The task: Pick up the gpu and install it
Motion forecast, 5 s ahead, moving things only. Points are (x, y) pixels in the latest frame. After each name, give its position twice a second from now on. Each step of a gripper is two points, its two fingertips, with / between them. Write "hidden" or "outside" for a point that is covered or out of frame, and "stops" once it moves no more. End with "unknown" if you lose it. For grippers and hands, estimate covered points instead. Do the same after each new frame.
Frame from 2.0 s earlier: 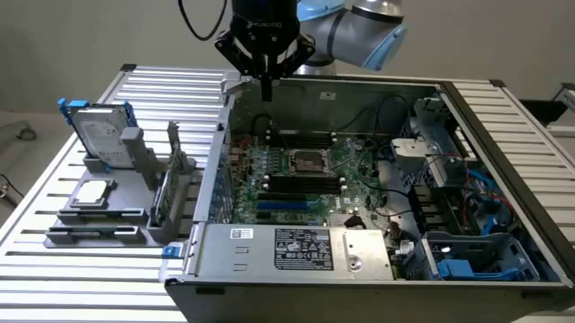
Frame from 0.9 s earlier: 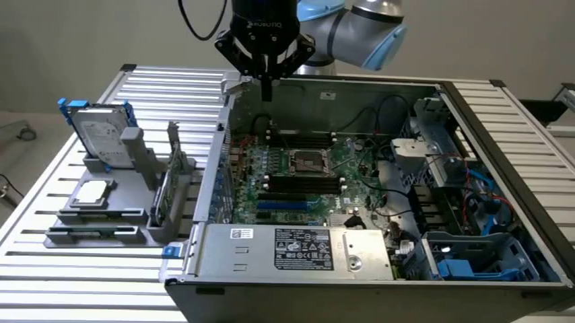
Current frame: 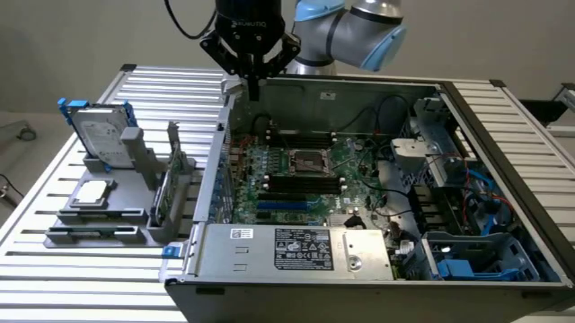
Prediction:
gripper: (253, 97)/(253, 97) (238, 96)/(237, 96) (222, 96)/(222, 96) (206, 96)/(206, 96) (190, 97)/(190, 97) (177, 97)/(176, 97) (166, 98)/(165, 98) (157, 98)/(156, 98) stops

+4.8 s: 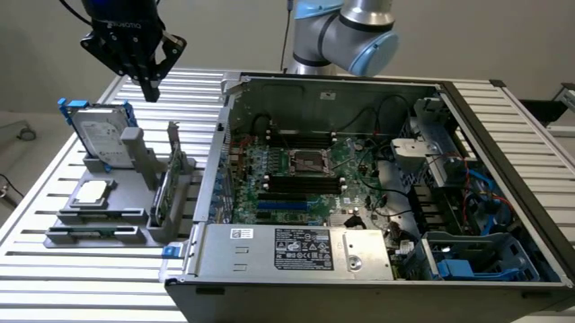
gripper: (153, 99)/(153, 99) (154, 99)/(152, 99) (160, 100)/(146, 99) (159, 104)/(145, 103) (157, 108)/(143, 107) (160, 114)/(140, 112) (160, 119)/(140, 118) (160, 124)/(140, 123) (160, 130)/(140, 130) (160, 138)/(140, 138) (159, 150)/(139, 150)

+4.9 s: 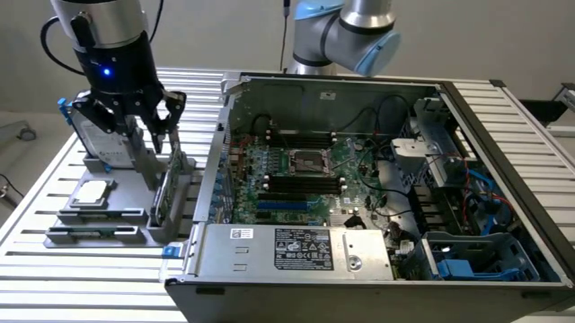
gripper: (159, 148)/(139, 148) (160, 154)/(140, 154) (162, 158)/(143, 158) (164, 162)/(145, 162) (166, 165)/(147, 166) (168, 169)/(149, 170) (169, 173)/(151, 173) (170, 175)/(152, 175) (171, 178)/(154, 177) stops

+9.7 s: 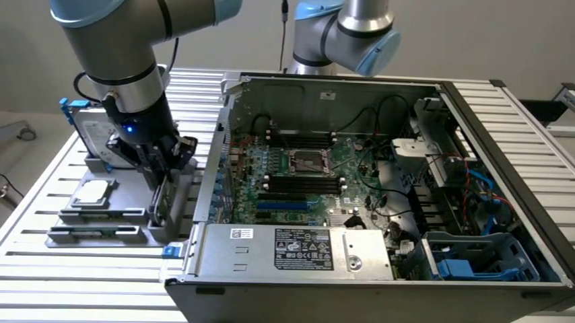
gripper: (171, 178)/(162, 177) (171, 174)/(161, 173) (171, 170)/(161, 169) (171, 166)/(161, 165) (171, 165)/(161, 164) (171, 165)/(161, 164) (171, 166)/(162, 165) (171, 168)/(161, 168) (170, 169)/(161, 169) stops

